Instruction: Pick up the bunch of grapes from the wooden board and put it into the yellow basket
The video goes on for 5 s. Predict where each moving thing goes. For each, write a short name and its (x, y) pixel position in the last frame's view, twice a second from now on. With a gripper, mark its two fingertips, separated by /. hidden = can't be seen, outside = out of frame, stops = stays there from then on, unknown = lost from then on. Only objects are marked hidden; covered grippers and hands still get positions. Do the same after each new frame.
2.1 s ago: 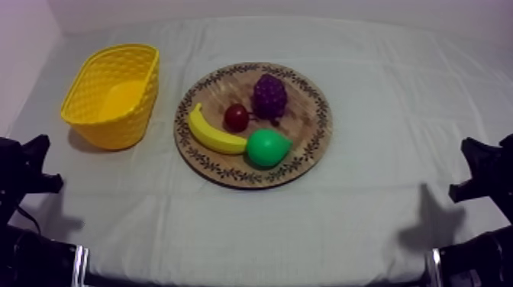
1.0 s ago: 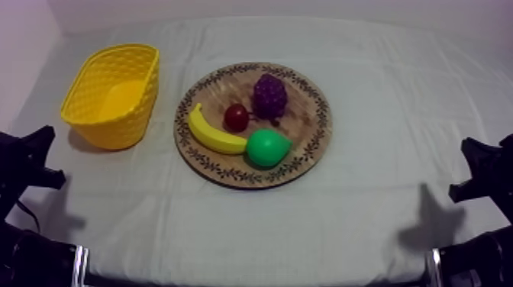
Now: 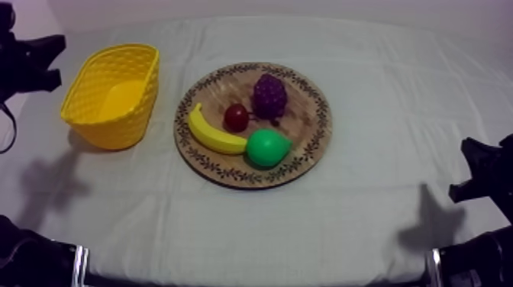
robot's left gripper: (63, 45)/(63, 45) (82, 5)/(82, 5) outside outside outside (254, 36)/(254, 36) (261, 44)/(261, 44) (250, 59)/(250, 59) (258, 56)/(260, 55) (237, 66)/(284, 62) (238, 70)/(285, 69)

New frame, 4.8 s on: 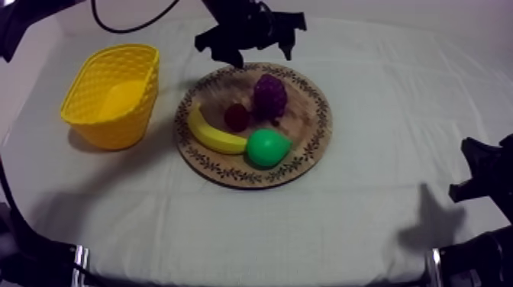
purple bunch of grapes: (269, 98) (269, 98) (269, 98) (269, 98) (269, 98) (271, 98) (271, 98) (262, 83) (251, 65) (240, 47) (187, 44)
robot's left gripper: (239, 64)/(287, 61) (238, 84)/(283, 83) (244, 92)/(287, 92) (247, 96)/(289, 97) (249, 97)/(289, 98) (252, 98)/(284, 98) (251, 99)/(283, 100) (247, 92)/(278, 93) (245, 76)/(278, 77) (222, 44)/(257, 44) (163, 40)/(195, 44)

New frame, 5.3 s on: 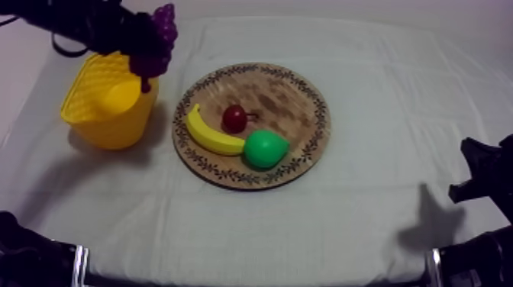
purple bunch of grapes: (154, 44) (103, 60) (87, 41) (104, 53) (106, 79) (109, 95) (109, 102) (105, 106) stops
robot's left gripper: (130, 51)/(161, 56) (80, 66)/(109, 69) (65, 49)/(94, 45) (87, 51)/(116, 45) (94, 90)/(121, 88) (92, 98)/(120, 96) (91, 96)/(124, 94) (88, 101)/(110, 99) (75, 110)/(78, 110) (64, 137)/(64, 137) (48, 141)/(48, 141)

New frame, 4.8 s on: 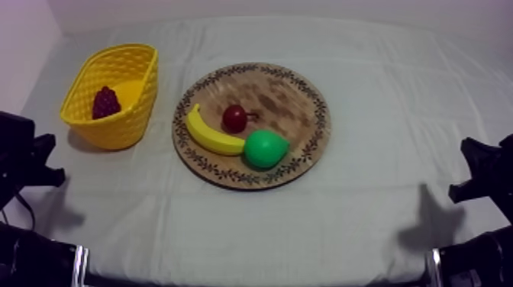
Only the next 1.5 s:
robot's left gripper: (54, 143)/(54, 143) (43, 142)/(43, 142) stops

